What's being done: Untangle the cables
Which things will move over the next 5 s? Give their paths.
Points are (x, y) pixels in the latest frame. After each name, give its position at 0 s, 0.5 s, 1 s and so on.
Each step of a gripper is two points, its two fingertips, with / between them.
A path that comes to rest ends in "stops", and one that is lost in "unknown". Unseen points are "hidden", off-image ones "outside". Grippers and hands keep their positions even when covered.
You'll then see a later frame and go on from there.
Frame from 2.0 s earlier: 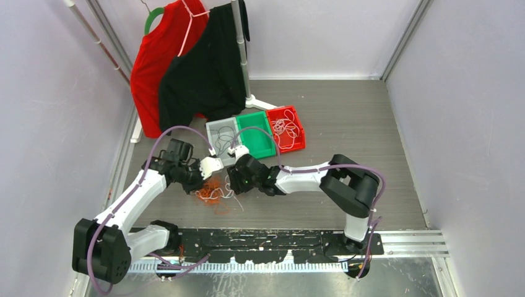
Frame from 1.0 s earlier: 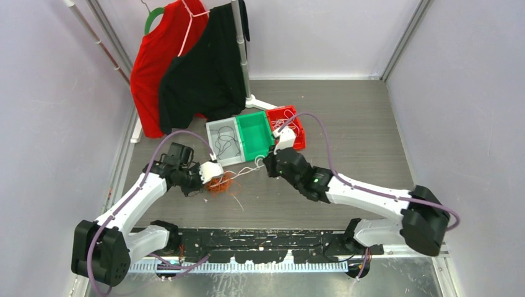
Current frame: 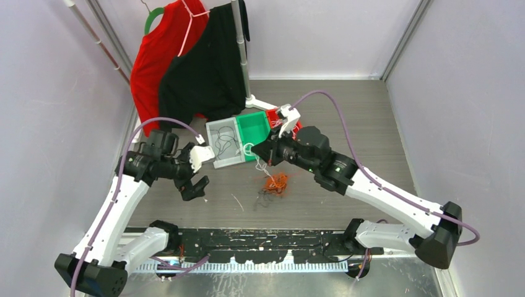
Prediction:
white cable: (258, 159) (231, 159) (222, 162) (221, 175) (223, 185) (227, 184) (222, 177) (211, 172) (209, 171) (208, 164) (182, 115)
orange cable: (276, 184) (235, 182) (228, 186) (235, 196) (236, 203) (241, 202) (238, 199) (219, 196) (224, 196) (238, 198) (246, 199)
orange cable bundle: (276, 184) (235, 182) (228, 186) (235, 196) (236, 203) (241, 202) (238, 199) (219, 196) (224, 196) (238, 198) (246, 199)
thin black cable: (265, 197) (225, 199) (223, 201) (236, 207) (237, 213) (245, 213) (242, 211) (208, 204) (213, 204) (234, 204) (247, 210)
robot's left gripper: (196, 170)/(205, 194) (204, 167)/(214, 188) (210, 158)/(218, 175) (213, 155)/(219, 179) (217, 159)/(219, 165) (220, 168)/(222, 174) (216, 158)/(216, 158) (208, 155)/(208, 156) (204, 155)/(204, 156) (197, 141)/(198, 142) (172, 97)/(173, 98)
robot's right gripper: (253, 148)/(253, 148) (234, 140)/(234, 140) (224, 148)/(224, 148) (221, 161)/(221, 161) (221, 168)/(221, 168) (222, 168)/(222, 168) (222, 164)/(223, 162) (211, 176)/(220, 167) (211, 178)/(221, 169) (230, 187)/(237, 182) (244, 194)/(251, 189)

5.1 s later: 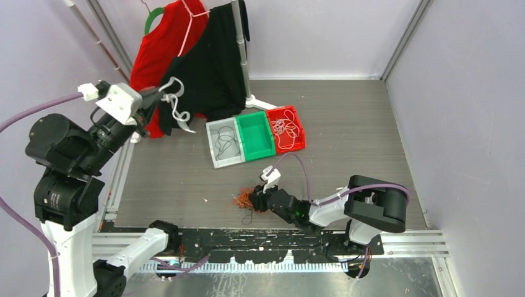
white cable: (176, 103) (186, 135) (202, 150) (205, 152) (221, 194) (221, 207) stops
thin black cable: (249, 211) (248, 212) (257, 209) stops
robot's left gripper: (164, 87)/(165, 88) (170, 88)/(171, 90) (188, 108)/(189, 109) (187, 111)/(187, 113) (188, 122)/(204, 148) (195, 151)/(205, 172) (214, 184)/(218, 203) (216, 190)/(220, 201) (213, 184)/(214, 185) (215, 158)/(215, 159) (202, 153)/(209, 166)
robot's right gripper: (248, 194)/(252, 191) (235, 188)/(249, 177) (206, 172)/(222, 151) (214, 150)/(214, 150) (245, 107)/(245, 107) (258, 108)/(262, 106) (263, 121)/(275, 117) (267, 119)/(277, 117) (261, 124)/(274, 119) (239, 140)/(249, 127) (221, 197)/(227, 178)

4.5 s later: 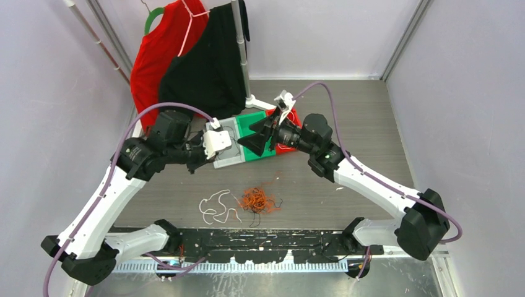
white cable: (219, 208) (219, 208) (219, 209) (218, 204) (237, 140) (266, 112) (279, 116) (281, 125) (282, 129) stops
robot's left gripper: (215, 158)/(215, 159) (200, 152)/(207, 165) (178, 145)/(190, 156) (172, 143)/(183, 154) (169, 142)/(181, 153) (169, 145)/(181, 156) (169, 146)/(181, 158) (169, 146)/(181, 158) (172, 147)/(186, 163) (197, 167)/(206, 185) (224, 179)/(230, 192)
robot's right gripper: (238, 141)/(248, 128) (222, 198)/(228, 179) (225, 202)/(227, 185) (222, 187)/(222, 187) (236, 125)/(236, 124) (273, 95)/(273, 95) (286, 96)/(287, 96) (289, 114)/(289, 114) (281, 123)/(290, 120) (277, 114)/(296, 107) (286, 141)/(306, 144)

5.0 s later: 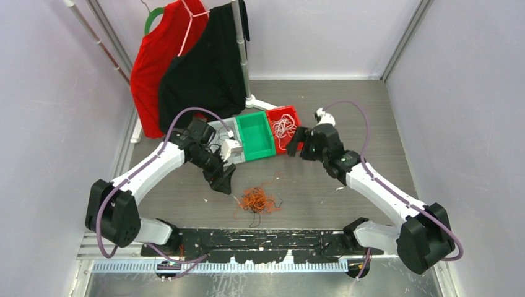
orange cable: (257, 200) (257, 200) (257, 200) (258, 200) (265, 198) (253, 196) (251, 197) (247, 199) (238, 191) (232, 191) (232, 191)
orange cable bundle: (257, 200) (257, 200) (257, 200) (258, 201) (265, 199) (252, 197) (251, 199) (247, 201) (238, 193) (232, 193) (232, 195)
thin black cable: (259, 208) (259, 208) (259, 208) (260, 209) (267, 208) (260, 206) (260, 201) (256, 206) (246, 201) (241, 200) (243, 195)
robot's left gripper: (224, 179)/(231, 192) (222, 176)/(229, 189) (231, 183)/(237, 195) (246, 190)/(249, 198) (244, 193)/(244, 193) (239, 173)/(242, 191) (240, 177)/(242, 193) (240, 182)/(241, 186) (237, 178)/(237, 178) stops
robot's right gripper: (286, 147)/(305, 150) (268, 182)/(282, 181) (262, 197)/(271, 195) (265, 195)/(265, 195) (274, 187)/(274, 187) (262, 179)/(262, 179) (246, 179)/(246, 179) (241, 181)/(241, 181) (242, 177)/(248, 175) (238, 179)/(247, 175) (227, 173)/(238, 169)

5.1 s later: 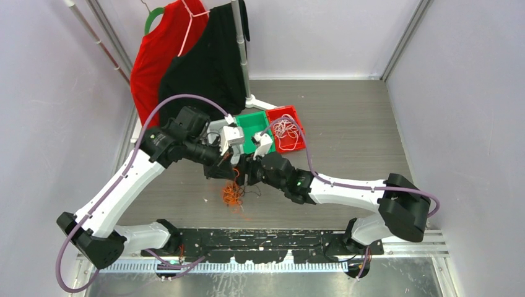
orange cable: (233, 191) (235, 181) (228, 166) (223, 165) (223, 175) (227, 181) (208, 181) (217, 186) (213, 180) (205, 168) (196, 160)
orange cable bundle: (233, 195) (238, 188) (238, 174) (235, 174) (232, 186) (237, 191) (212, 191) (224, 196) (223, 189) (218, 183) (237, 189)
thin black cable: (244, 193) (245, 185) (241, 172) (236, 170) (233, 178) (232, 183) (204, 185) (212, 188) (214, 181) (213, 174) (228, 179)
robot's left gripper: (235, 176)/(235, 177) (223, 165)/(223, 166) (200, 140)/(200, 141) (173, 125)/(174, 126) (169, 134)/(169, 135) (198, 153)/(199, 154) (205, 156)/(206, 158) (200, 157)/(200, 158) (197, 162)/(197, 164) (196, 155)/(196, 156) (186, 140)/(186, 142)
robot's right gripper: (228, 173)/(240, 168) (246, 184)/(258, 180) (268, 182)/(278, 180) (293, 178)/(301, 178) (290, 175)/(303, 175) (236, 166)/(246, 157) (206, 176)/(216, 163) (207, 167)/(217, 158) (209, 167)/(219, 159) (208, 168)/(217, 161) (230, 185)/(237, 180)

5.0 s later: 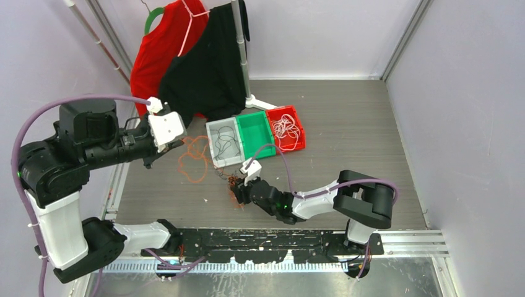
orange cable: (195, 159) (173, 118) (157, 107) (194, 129) (222, 142) (239, 125) (246, 124) (251, 113) (259, 96) (257, 116) (257, 131)
orange cable bundle: (238, 190) (247, 192) (254, 190) (253, 192) (250, 200) stops
thin black cable: (229, 179) (232, 191) (238, 187) (235, 193) (232, 210) stops
robot's left gripper: (184, 140)/(185, 141) (152, 94)/(153, 95) (93, 39)/(95, 40) (183, 107)/(184, 108) (215, 119)/(215, 120) (232, 95)/(232, 96) (245, 87)/(245, 88) (246, 76)/(247, 77) (252, 65)/(253, 66) (253, 79)/(254, 80) (252, 96)/(253, 97)
robot's right gripper: (232, 186)/(239, 181) (248, 194)/(254, 191) (255, 195)/(262, 192) (249, 185)/(265, 174) (245, 169)/(263, 158) (255, 144)/(273, 138) (255, 133)/(271, 129) (255, 131)/(271, 128) (256, 122)/(271, 119) (258, 121)/(272, 119) (268, 130)/(281, 128)

